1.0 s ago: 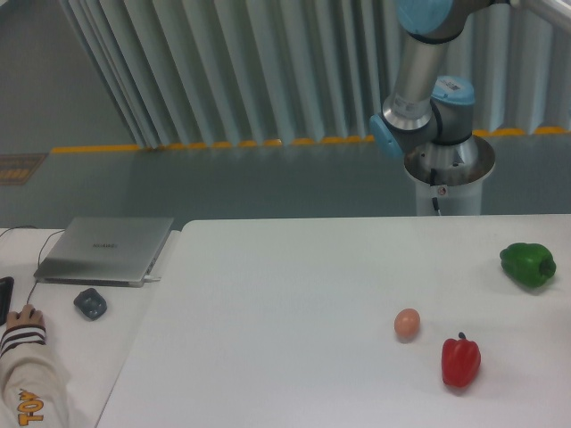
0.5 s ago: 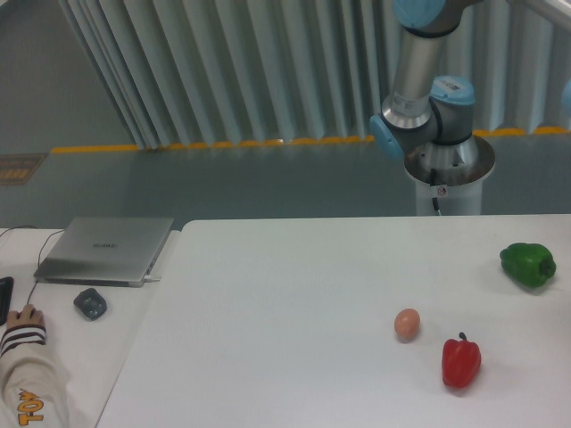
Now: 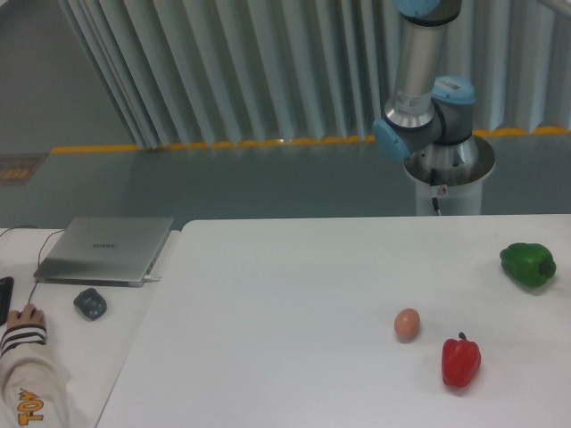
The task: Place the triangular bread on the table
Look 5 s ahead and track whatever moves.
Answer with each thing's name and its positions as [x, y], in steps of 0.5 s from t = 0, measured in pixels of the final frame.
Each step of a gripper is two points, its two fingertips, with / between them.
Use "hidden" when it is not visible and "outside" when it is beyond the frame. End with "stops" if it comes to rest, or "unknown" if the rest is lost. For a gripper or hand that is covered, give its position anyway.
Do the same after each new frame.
triangular bread: hidden hidden hidden hidden hidden hidden hidden hidden [560, 303] [503, 302] [503, 303]
gripper: outside outside outside outside outside outside outside outside outside [556, 296]/[524, 274] outside/[541, 265]

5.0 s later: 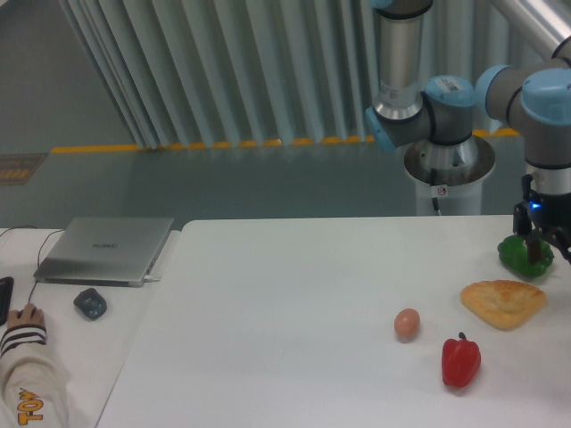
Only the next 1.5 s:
gripper: outside/[541, 265] outside/[551, 251] outside/[558, 255] outside/[568, 263]

